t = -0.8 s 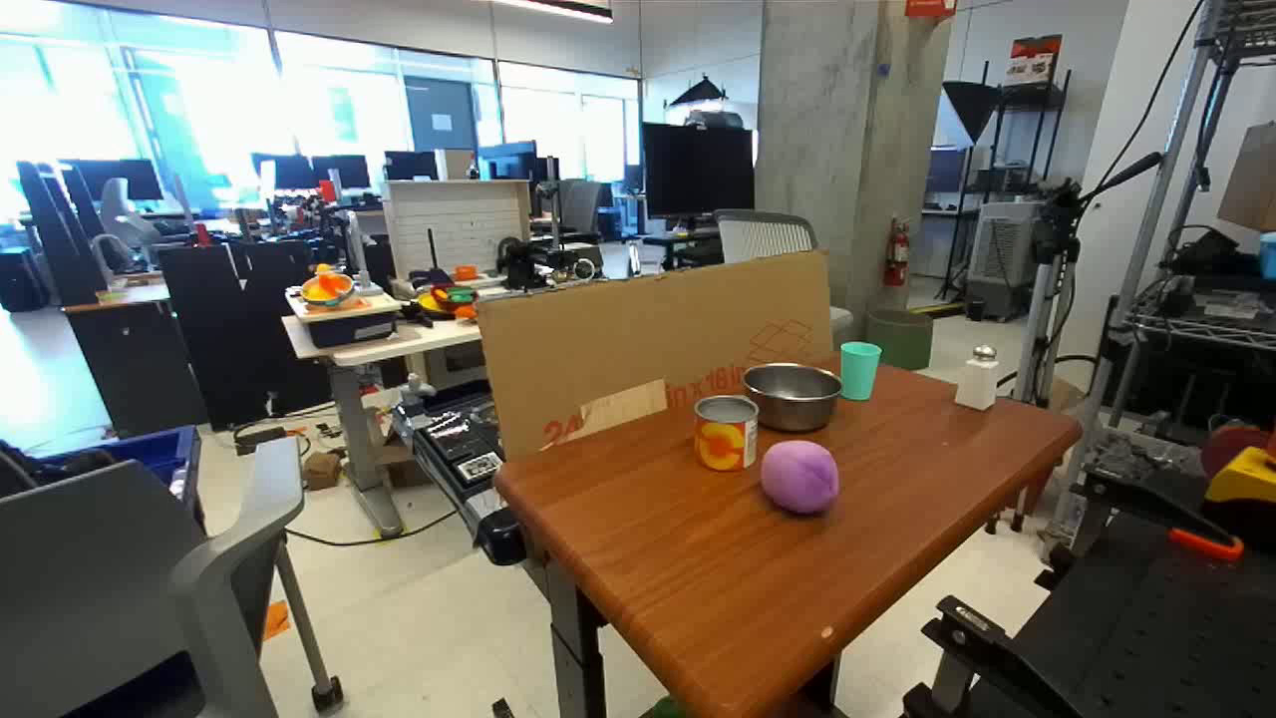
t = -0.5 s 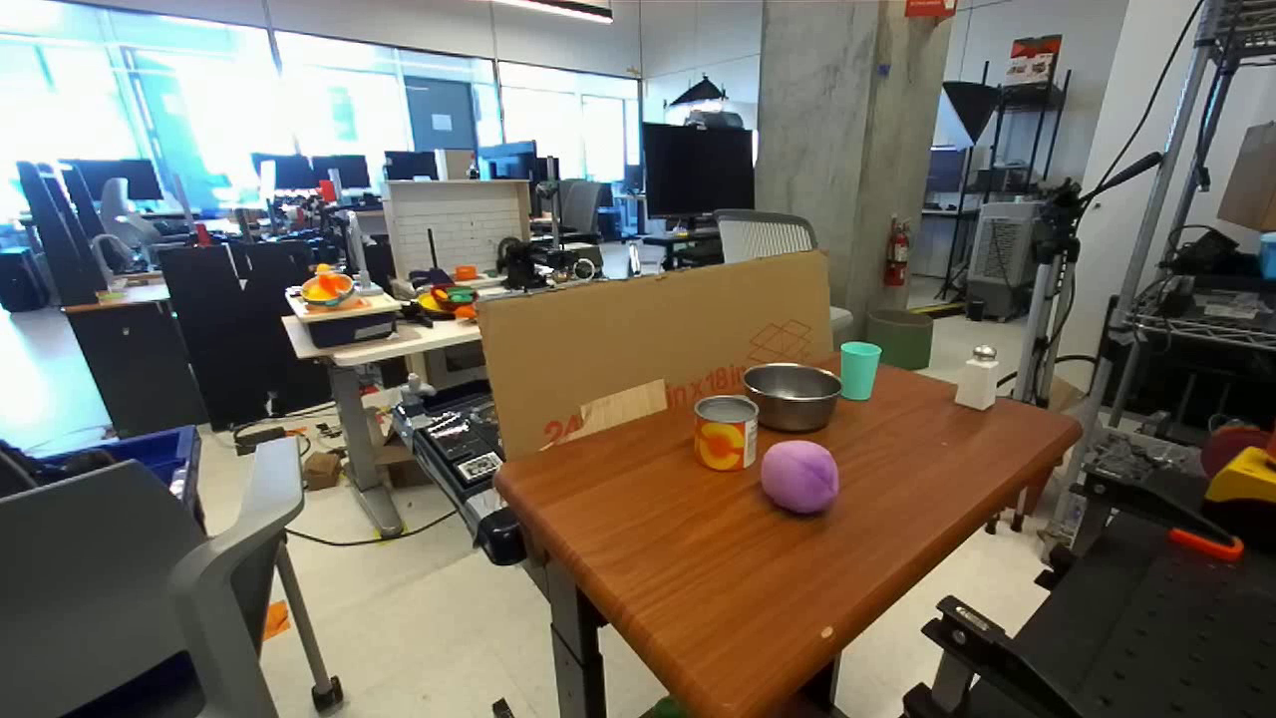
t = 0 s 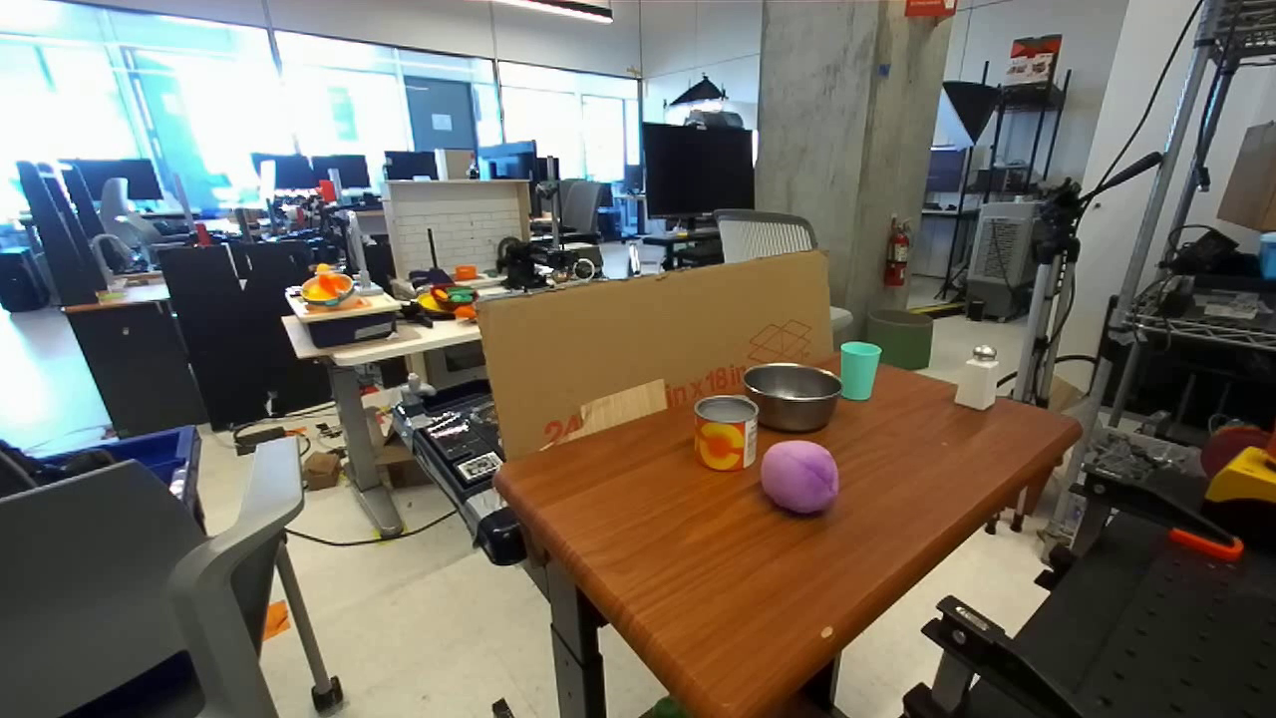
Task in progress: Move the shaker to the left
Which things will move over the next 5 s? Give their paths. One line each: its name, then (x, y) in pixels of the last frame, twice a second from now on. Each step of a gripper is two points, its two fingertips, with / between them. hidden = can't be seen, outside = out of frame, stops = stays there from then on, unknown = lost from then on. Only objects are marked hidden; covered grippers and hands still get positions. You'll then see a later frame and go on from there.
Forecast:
white salt shaker: (977, 379) (977, 379) (977, 379) (977, 379) (977, 379) (977, 379) (973, 377) (965, 374) (920, 388) (916, 427) (930, 446)
gripper: outside (1142, 181)/(1077, 170) (1070, 280)/(1011, 279) (1037, 300)/(987, 308) (1037, 318)/(1000, 334) (1015, 338)/(981, 357) (997, 363)/(974, 378) (982, 365)/(971, 373) (922, 373)/(909, 379) (925, 419)/(911, 424) (942, 438)/(928, 445)

